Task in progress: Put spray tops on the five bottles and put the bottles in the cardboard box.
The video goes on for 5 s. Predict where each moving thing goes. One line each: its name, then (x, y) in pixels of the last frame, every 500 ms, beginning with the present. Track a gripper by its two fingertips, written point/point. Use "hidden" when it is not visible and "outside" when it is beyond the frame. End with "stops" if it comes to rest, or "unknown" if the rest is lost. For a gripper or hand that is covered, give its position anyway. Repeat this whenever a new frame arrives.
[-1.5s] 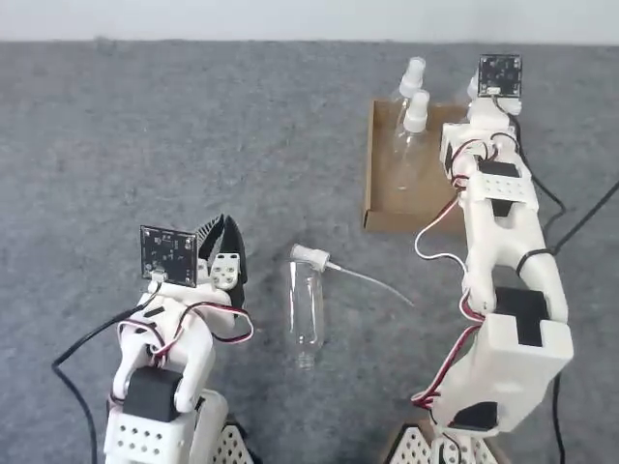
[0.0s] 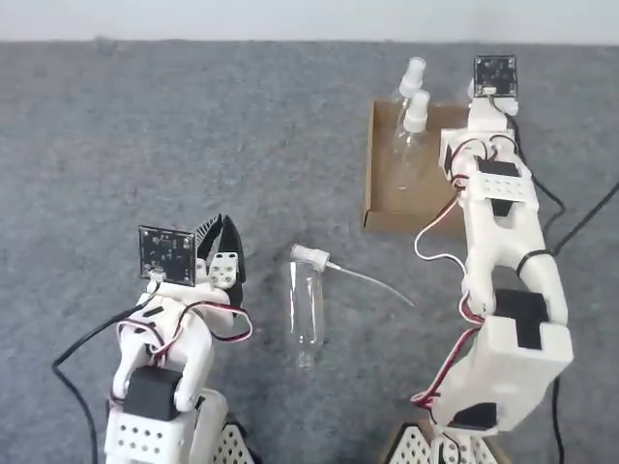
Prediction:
clear plastic bottle: (306, 312) (306, 312) (306, 312) (306, 312) hidden hidden hidden hidden hidden (592, 298) hidden
white spray top with tube: (334, 268) hidden hidden hidden hidden hidden (327, 284) stops
left gripper: (220, 215)/(226, 216) (196, 211)/(203, 211) (173, 207)/(180, 207) (163, 205)/(170, 205) (163, 205)/(170, 205) (169, 205)/(175, 205) (177, 204)/(184, 204) stops
right gripper: (457, 147)/(495, 150) (382, 203)/(420, 198) (307, 259)/(345, 246) (281, 296)/(322, 280) (286, 308)/(322, 293) (373, 300)/(406, 292) (517, 280)/(550, 284) (583, 292)/(616, 304) outside outside (565, 302)/(602, 303)

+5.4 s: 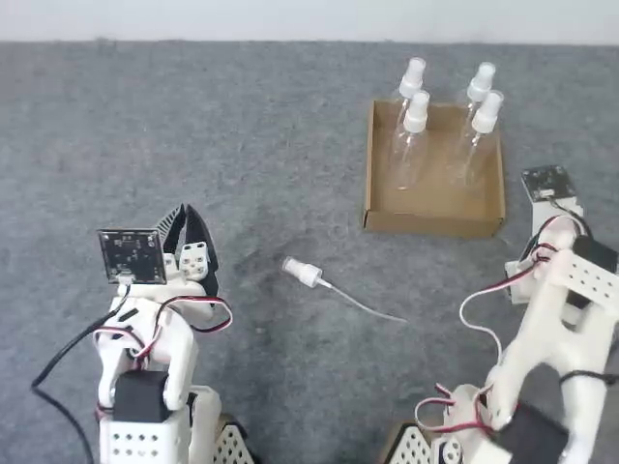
right gripper: (537, 284)/(574, 276) (548, 287)/(571, 261) (554, 289)/(567, 259) (557, 283)/(582, 270) (560, 278)/(597, 281) (563, 272)/(607, 285) (567, 263)/(609, 269) (580, 286)/(612, 271) (593, 296)/(617, 285) (592, 300)/(617, 292) (558, 277)/(598, 284)

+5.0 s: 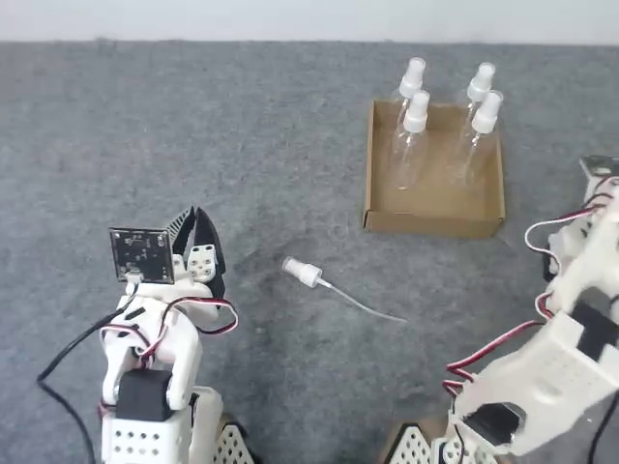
white spray top with tube: (327, 284) (327, 284) (327, 284) (327, 284) (327, 284) (327, 284) (327, 284) (330, 278) (327, 272) (308, 281) (278, 293)
left gripper: (192, 207)/(199, 207) (192, 207)/(199, 207) (192, 207)/(199, 207) (192, 207)/(199, 207) (192, 207)/(199, 207) (211, 214)/(219, 213) (266, 252)/(299, 249) (292, 269)/(324, 259) (293, 268)/(314, 256) (283, 270)/(302, 262) (262, 273)/(282, 273)
right gripper: (558, 277)/(598, 284) outside outside outside outside (574, 326)/(608, 336) (576, 306)/(613, 317) (579, 291)/(615, 305) (577, 284)/(612, 297) (573, 282)/(610, 293) (571, 281)/(608, 291)

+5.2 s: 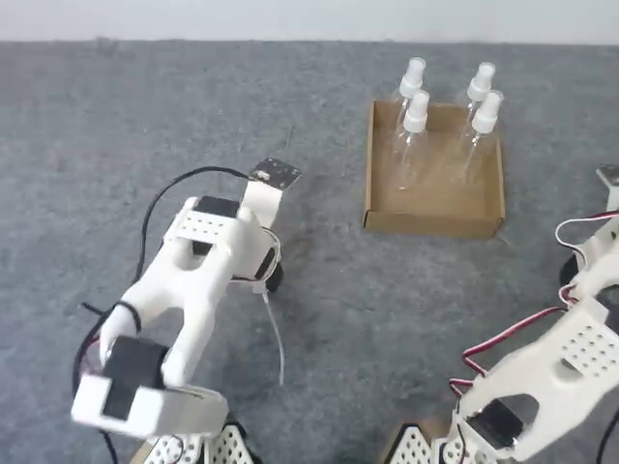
white spray top with tube: (265, 297) (296, 291) (319, 287) (324, 286) (300, 291) (281, 296) (276, 298) (267, 296) (256, 291) (244, 290) (248, 299)
left gripper: (252, 273)/(273, 277) (250, 265)/(275, 263) (258, 255)/(288, 249) (284, 258)/(309, 250) (282, 266)/(303, 264) (272, 268)/(293, 272) (272, 268)/(292, 273) (267, 265)/(288, 272) (259, 261)/(280, 269) (244, 254)/(265, 261) (249, 263)/(270, 270)
right gripper: (571, 280)/(607, 290) (571, 280)/(607, 290) (571, 280)/(607, 290) (567, 283)/(605, 292) (565, 285)/(604, 293) (565, 285)/(604, 293) (565, 285)/(604, 293) (565, 285)/(604, 293) (565, 285)/(604, 293) (560, 274)/(603, 277) (576, 247)/(612, 249)

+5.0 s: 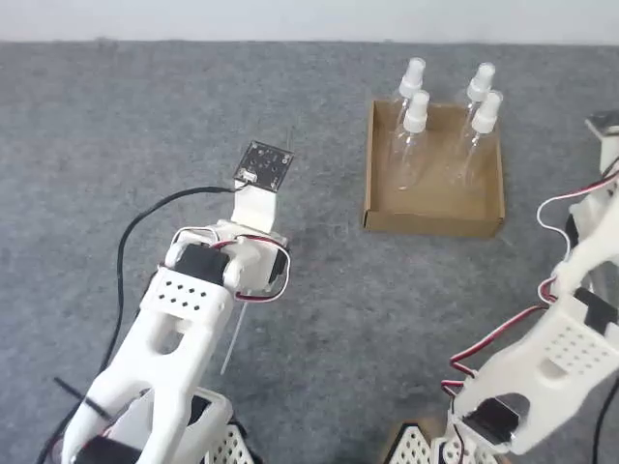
clear plastic bottle: (595, 280) hidden hidden hidden hidden hidden (325, 261) hidden hidden (285, 276) (287, 273)
white spray top with tube: (248, 299) (248, 299) (248, 299) (248, 299) (248, 286) (218, 232) (182, 171) (181, 142) (201, 147) (220, 166) (238, 193)
left gripper: (249, 263)/(270, 270) (249, 263)/(270, 270) (249, 263)/(270, 270) (249, 263)/(270, 270) (250, 247)/(272, 253) (212, 187)/(237, 190) (163, 127)/(195, 124) (153, 97)/(187, 90) (173, 99)/(204, 93) (196, 119)/(224, 113) (218, 148)/(245, 144)
right gripper: (576, 247)/(612, 249) (567, 262)/(606, 263) (566, 275)/(601, 269) (572, 279)/(602, 269) (583, 265)/(613, 259) (482, 229)/(516, 221) (351, 232)/(386, 213) (273, 274)/(306, 246) (256, 282)/(288, 252) (256, 278)/(288, 249) (259, 277)/(292, 245)

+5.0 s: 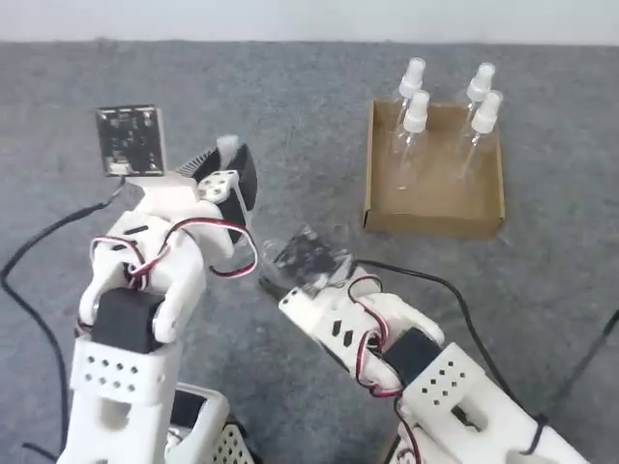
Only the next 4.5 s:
clear plastic bottle: (287, 273) (288, 264) (289, 262) (290, 260) (290, 260) (290, 261) (291, 263) (297, 256) (307, 225) (293, 198)
white spray top with tube: (238, 193) (268, 209) (275, 219) (280, 224) (281, 225) (281, 226) (281, 230) (288, 223) (296, 190) (278, 160)
left gripper: (218, 148)/(245, 144) (251, 171)/(278, 169) (245, 171)/(276, 173) (215, 150)/(256, 153) (223, 171)/(263, 177) (227, 160)/(268, 166) (233, 174)/(273, 181) (221, 194)/(261, 201) (227, 217)/(269, 225) (249, 223)/(298, 243)
right gripper: (259, 277)/(292, 245) (261, 263)/(291, 229) (262, 258)/(294, 228) (264, 251)/(300, 224) (264, 251)/(300, 224) (264, 252)/(300, 224) (264, 253)/(300, 225) (270, 247)/(306, 220) (278, 218)/(315, 193) (261, 193)/(298, 169)

